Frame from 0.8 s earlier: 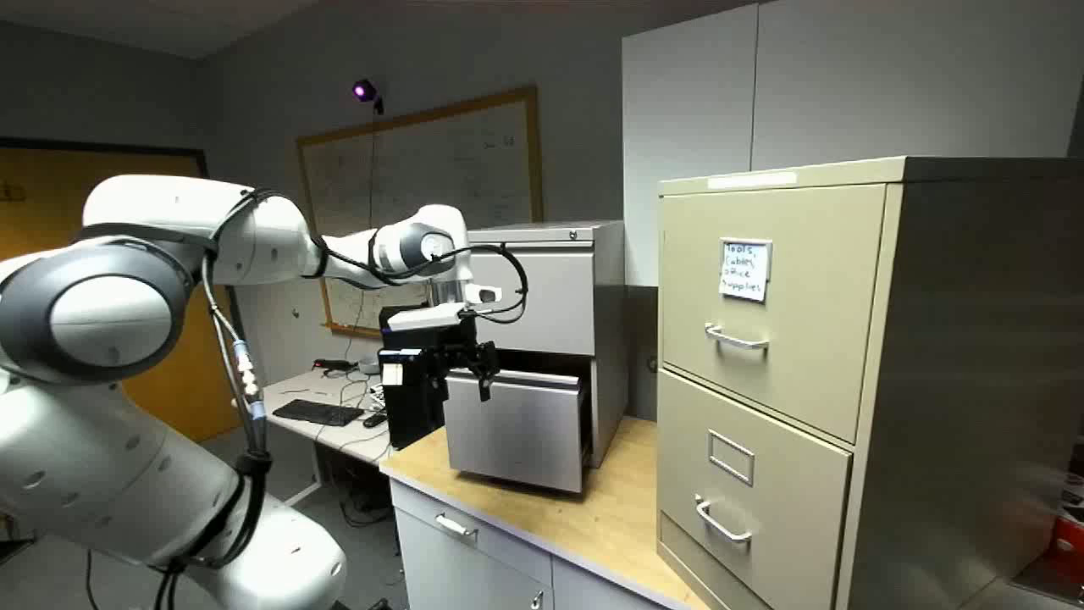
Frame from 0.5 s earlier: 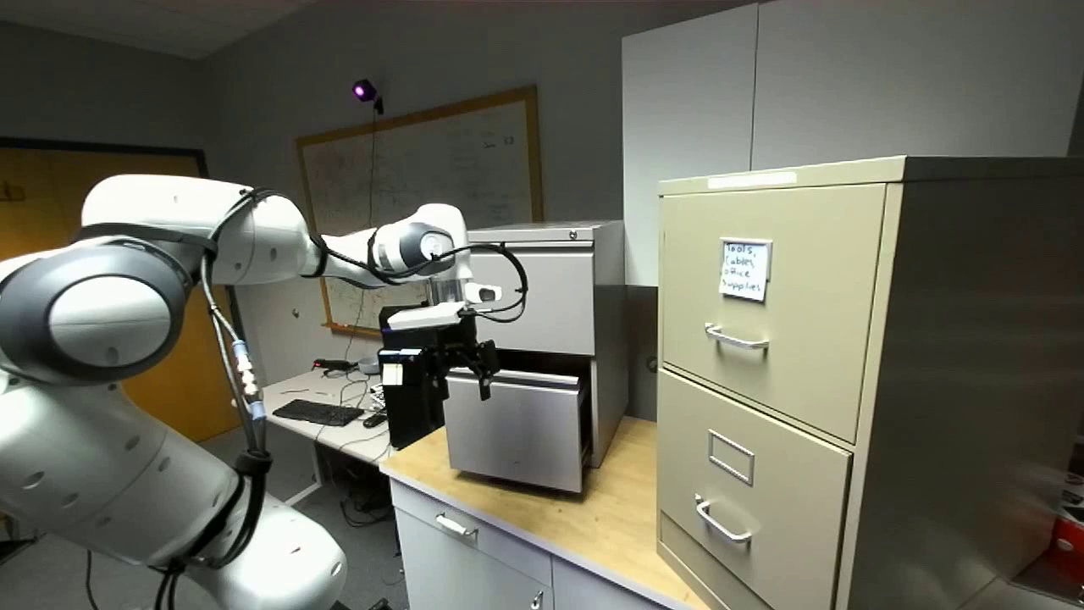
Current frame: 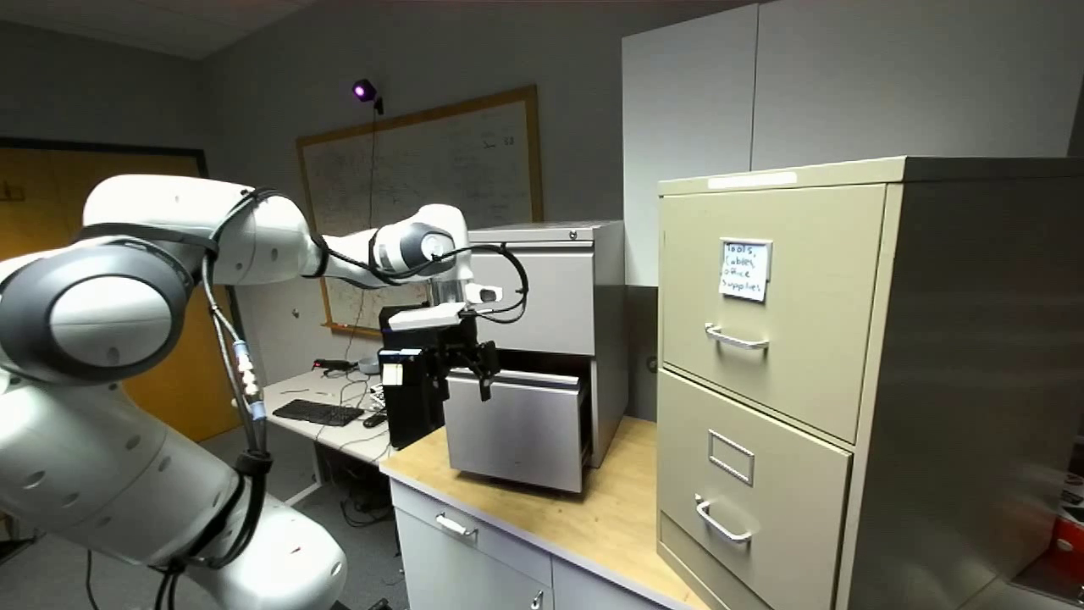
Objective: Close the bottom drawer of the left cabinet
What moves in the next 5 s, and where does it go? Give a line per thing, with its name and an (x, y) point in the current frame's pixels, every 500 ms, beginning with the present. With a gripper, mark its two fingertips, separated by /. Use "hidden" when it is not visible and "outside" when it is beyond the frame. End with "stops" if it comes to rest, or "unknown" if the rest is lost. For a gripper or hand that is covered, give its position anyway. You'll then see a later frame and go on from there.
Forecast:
gray metal cabinet drawer: (515, 427) (515, 427) (515, 427) (515, 427) (515, 427) (517, 425) (523, 417) (528, 409) stops
gripper: (486, 399)/(448, 399) (493, 403)/(456, 402) (499, 423)/(474, 418) (495, 416)/(490, 414) (499, 412)/(498, 412) (499, 400)/(498, 400) (499, 373)/(499, 373) (507, 366)/(507, 366) stops

